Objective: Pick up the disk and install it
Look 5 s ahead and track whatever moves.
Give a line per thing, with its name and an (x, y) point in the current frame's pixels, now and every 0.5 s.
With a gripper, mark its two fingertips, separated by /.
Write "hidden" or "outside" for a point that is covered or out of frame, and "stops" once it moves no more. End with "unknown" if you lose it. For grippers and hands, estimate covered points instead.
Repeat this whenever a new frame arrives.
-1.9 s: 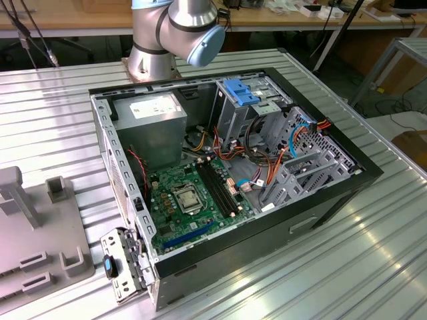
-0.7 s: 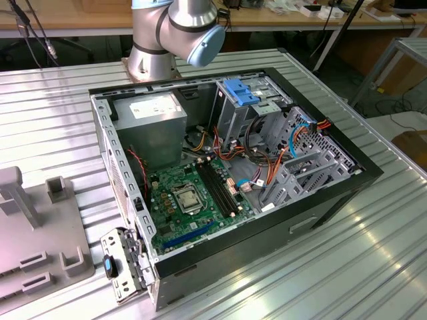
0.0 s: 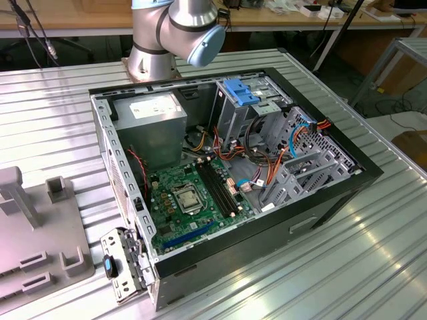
hard disk in blue caddy: hidden hidden hidden hidden hidden hidden hidden hidden (3, 59) (5, 56) (8, 52)

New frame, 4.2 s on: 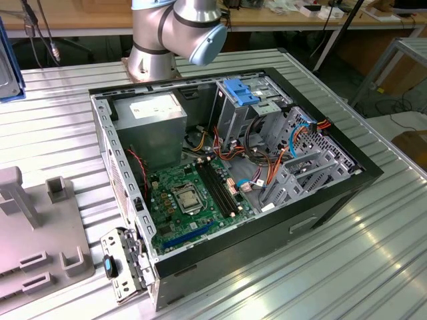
hard disk in blue caddy: (3, 59) (6, 54) (9, 50) (12, 45) (18, 44) (25, 43) (33, 42) (41, 42) (47, 41) (52, 41) (58, 41)
gripper: outside outside outside outside outside outside outside outside outside outside outside/(21, 1)

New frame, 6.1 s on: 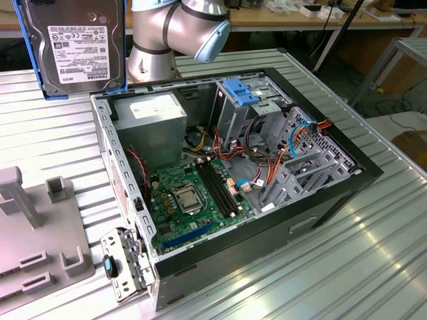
hard disk in blue caddy: (77, 41) (83, 42) (87, 42) (94, 42) (100, 42) (105, 42) (111, 42) (116, 42) (121, 42) (127, 41) (132, 41)
gripper: outside/(48, 5) outside/(55, 6) outside/(61, 7) outside/(70, 7) outside/(76, 8) outside/(83, 8) outside/(90, 9) outside/(97, 9) outside/(104, 9) outside/(110, 9) outside/(116, 10)

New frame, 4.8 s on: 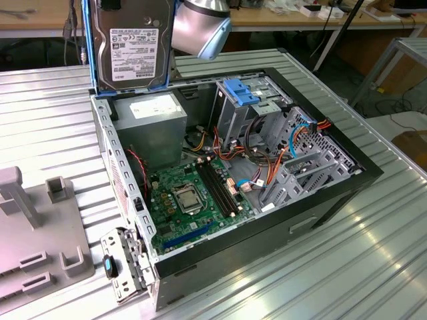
hard disk in blue caddy: (130, 41) (135, 41) (140, 41) (145, 41) (151, 42) (156, 47) (161, 52) (167, 57) (176, 59) (187, 61) (198, 62)
gripper: outside/(113, 9) outside/(119, 10) outside/(125, 10) outside/(130, 10) (130, 0)/(137, 11) (134, 3)/(141, 13) (140, 13)/(148, 24) (146, 23)/(155, 35) (161, 26)/(169, 38) (175, 27)/(185, 39) (180, 31)/(189, 43)

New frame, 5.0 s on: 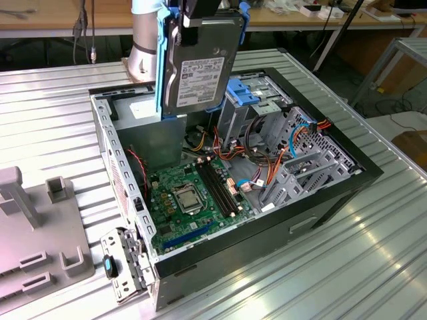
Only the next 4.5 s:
hard disk in blue caddy: (198, 62) (207, 75) (213, 85) (213, 85) (213, 85) (216, 85) (224, 85) (231, 85) (239, 85) (245, 85)
gripper: (180, 31)/(189, 43) (190, 45)/(200, 59) (196, 54)/(207, 68) (196, 54)/(207, 68) (196, 54)/(207, 68) (198, 54)/(209, 68) (207, 54)/(218, 68) (216, 55)/(227, 68) (222, 55)/(234, 68) (233, 55)/(244, 67)

